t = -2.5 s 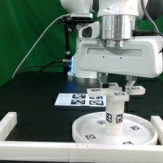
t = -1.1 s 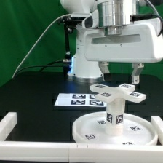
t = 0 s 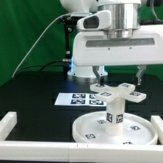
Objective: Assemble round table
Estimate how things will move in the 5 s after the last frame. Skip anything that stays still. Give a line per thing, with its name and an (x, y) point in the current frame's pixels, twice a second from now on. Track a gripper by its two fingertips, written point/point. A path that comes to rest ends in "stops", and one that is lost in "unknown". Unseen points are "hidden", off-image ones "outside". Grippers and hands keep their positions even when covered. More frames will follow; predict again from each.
gripper: (104, 85)/(133, 84) (105, 92)/(134, 92) (104, 94)/(133, 94) (108, 93)/(127, 94) (111, 93)/(124, 97) (112, 93)/(122, 97) (108, 81)/(129, 85) (106, 84)/(134, 84) (103, 88)/(130, 85) (103, 90)/(129, 87) (105, 95)/(130, 92)

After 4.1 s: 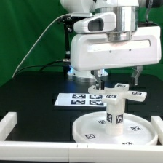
gripper: (103, 89)/(130, 86) (103, 91)/(129, 88) (104, 95)/(130, 92) (107, 94)/(126, 93) (108, 93)/(126, 95) (111, 92)/(123, 96) (114, 92)/(120, 97) (110, 83)/(126, 88) (105, 85)/(133, 86) (104, 86)/(132, 85) (105, 92)/(131, 90)

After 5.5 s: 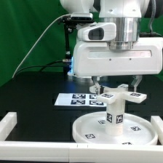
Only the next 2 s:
gripper: (102, 94)/(129, 93) (107, 94)/(126, 94) (108, 93)/(126, 96) (111, 92)/(123, 97) (115, 92)/(119, 97)

